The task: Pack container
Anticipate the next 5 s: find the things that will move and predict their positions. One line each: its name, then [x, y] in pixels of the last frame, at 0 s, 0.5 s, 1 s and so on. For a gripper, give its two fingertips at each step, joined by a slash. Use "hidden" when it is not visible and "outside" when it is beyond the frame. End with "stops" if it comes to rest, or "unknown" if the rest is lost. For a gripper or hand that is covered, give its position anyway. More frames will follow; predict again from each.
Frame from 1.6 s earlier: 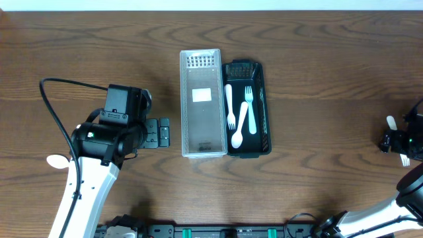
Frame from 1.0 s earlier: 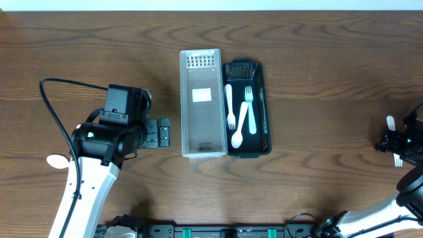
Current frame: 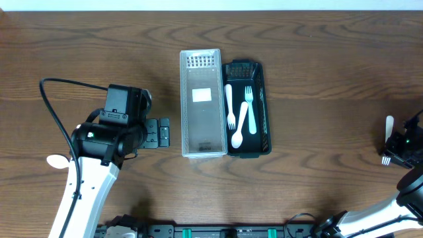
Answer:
white plastic fork: [388, 140] [388, 140] [389, 140] [372, 111] [351, 75] [310, 77] [255, 104] [236, 112] stops
robot's left gripper: [130, 131]/[165, 130] [130, 131]/[165, 130] [130, 131]/[165, 130] [130, 131]/[165, 130] [130, 131]/[165, 130] [130, 131]/[165, 131] [130, 131]/[165, 131] [130, 131]/[165, 131] [126, 134]/[162, 130] [119, 102]/[150, 90] [127, 113]/[155, 102]
robot's right gripper: [382, 154]/[391, 160] [382, 153]/[392, 158] [383, 154]/[390, 156] [376, 145]/[384, 149] [357, 94]/[364, 95] [272, 90]/[279, 89] [241, 120]/[247, 119] [231, 110]/[254, 104] [313, 65]/[354, 65] [326, 91]/[362, 98] [323, 94]/[358, 101]

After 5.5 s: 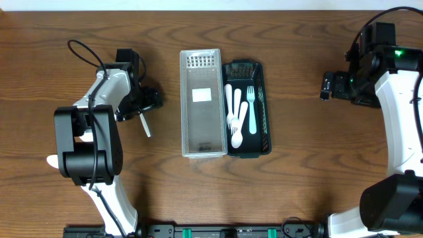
white plastic spoon: [141, 114] [143, 114] [144, 113] [175, 105] [196, 103] [201, 111] [206, 118] [210, 123] stops
robot's left gripper: [130, 117]/[155, 108] [140, 114]/[146, 111] [142, 113]/[143, 112] [154, 102]/[155, 102] [205, 105]/[205, 105] [185, 106]/[210, 111] [91, 91]/[123, 85] [97, 103]/[124, 97] [107, 109]/[126, 106] [115, 110]/[119, 109] [119, 113]/[120, 113]

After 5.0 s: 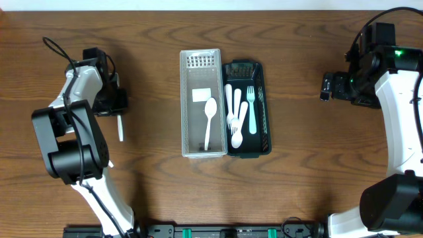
white plastic spoon: [119, 116] [168, 95] [210, 120] [207, 121] stops
robot's left gripper: [119, 113]/[120, 113] [169, 92]/[170, 92] [212, 112]/[213, 113] [188, 108]/[209, 111] [78, 112]/[110, 93] [60, 145]/[83, 119] [75, 150]/[96, 126] [80, 154]/[101, 131] [81, 154]/[101, 131] [84, 151]/[98, 135] [90, 145]/[93, 141]

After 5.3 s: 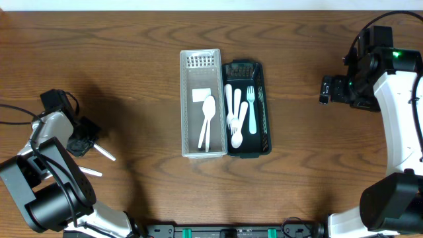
white plastic spoon: [93, 145] [140, 133] [187, 122] [206, 121] [207, 128] stops
white plastic spoon: [73, 166] [73, 166] [73, 166] [73, 166] [73, 166] [73, 166] [73, 166] [73, 166] [73, 166] [74, 164] [92, 149]
robot's left gripper: [92, 143]/[92, 142] [122, 120]/[123, 119] [197, 109]/[198, 109] [199, 117]/[211, 121] [111, 99]/[147, 91] [46, 158]/[67, 126] [60, 174]/[74, 144] [68, 176]/[81, 148] [71, 175]/[81, 153] [78, 165]/[78, 164] [92, 153]/[92, 152]

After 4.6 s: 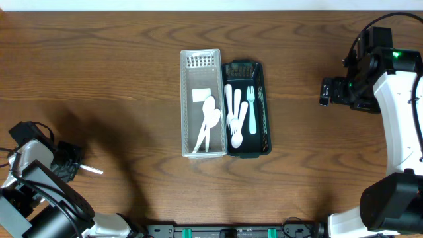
white plastic spoon: [75, 164] [96, 145] [165, 99] [198, 104] [197, 111] [196, 117] [196, 124] stops
robot's left gripper: [78, 165]/[78, 164] [101, 143]/[102, 143] [168, 101]/[169, 101] [196, 105]/[196, 105] [192, 107]/[205, 110] [159, 84]/[193, 91] [98, 76]/[135, 71] [95, 81]/[132, 77] [83, 118]/[124, 111] [95, 150]/[132, 143] [95, 150]/[133, 143]
robot's right gripper: [322, 101]/[357, 107] [322, 101]/[357, 107] [322, 101]/[357, 108] [320, 101]/[355, 107] [320, 101]/[355, 107] [320, 94]/[355, 100] [309, 36]/[344, 38] [309, 49]/[346, 49] [319, 93]/[360, 92] [308, 141]/[345, 139] [304, 162]/[338, 160]

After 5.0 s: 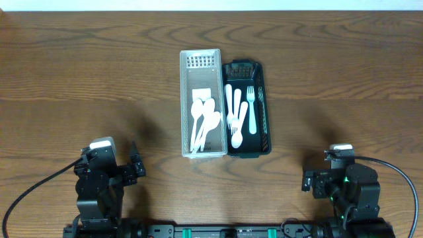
robot's left gripper: [95, 150]/[133, 143] [95, 150]/[133, 143] [95, 150]/[133, 143] [95, 150]/[133, 143] [95, 150]/[133, 143] [95, 150]/[133, 144] [95, 150]/[133, 144] [94, 162]/[132, 155] [95, 136]/[132, 130] [104, 137]/[139, 132] [104, 137]/[139, 132]
robot's right gripper: [304, 162]/[338, 160] [303, 173]/[337, 171] [309, 149]/[347, 145] [314, 130]/[356, 125] [305, 134]/[342, 130] stops

